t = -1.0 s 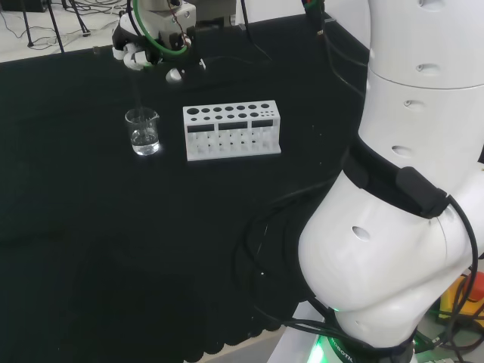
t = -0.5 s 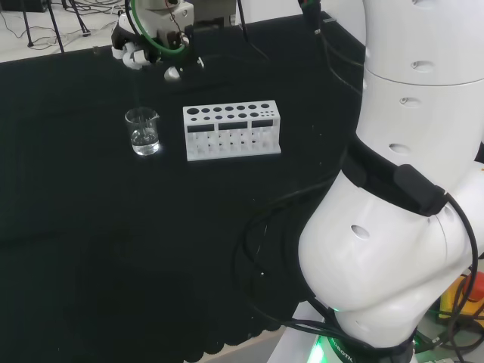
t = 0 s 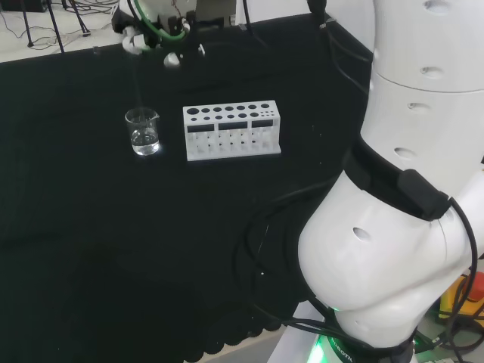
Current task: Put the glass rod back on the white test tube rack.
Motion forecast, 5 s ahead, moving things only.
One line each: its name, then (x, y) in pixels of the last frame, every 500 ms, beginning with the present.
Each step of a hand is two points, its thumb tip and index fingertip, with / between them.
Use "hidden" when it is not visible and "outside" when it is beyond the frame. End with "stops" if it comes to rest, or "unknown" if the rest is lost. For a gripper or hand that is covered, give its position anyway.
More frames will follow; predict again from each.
clear glass rod: (137, 84) (153, 57) (184, 48) (201, 50) (206, 56) (208, 61) (207, 63) (201, 67) (200, 66) (204, 61) (208, 56)
five-fingered robot hand: (170, 62)/(142, 46) (187, 39)/(160, 20) (215, 31)/(190, 15) (232, 34)/(207, 16) (236, 42)/(212, 24) (240, 48)/(215, 28) (240, 50)/(215, 30) (236, 53)/(212, 33) (235, 53)/(211, 34) (236, 50)/(213, 31) (237, 48)/(214, 28)

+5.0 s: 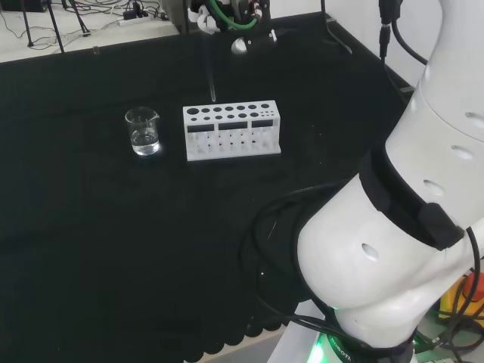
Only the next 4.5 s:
clear glass rod: (208, 56) (208, 59) (207, 63) (208, 67) (204, 73) (202, 79) (204, 88) (206, 94) (206, 99) (207, 102)
five-fingered robot hand: (237, 48)/(214, 28) (238, 49)/(214, 30) (239, 51)/(215, 32) (241, 53)/(216, 34) (238, 57)/(214, 40) (234, 62)/(210, 44) (235, 71)/(211, 56) (237, 74)/(215, 61) (238, 74)/(219, 63) (240, 75)/(222, 66)

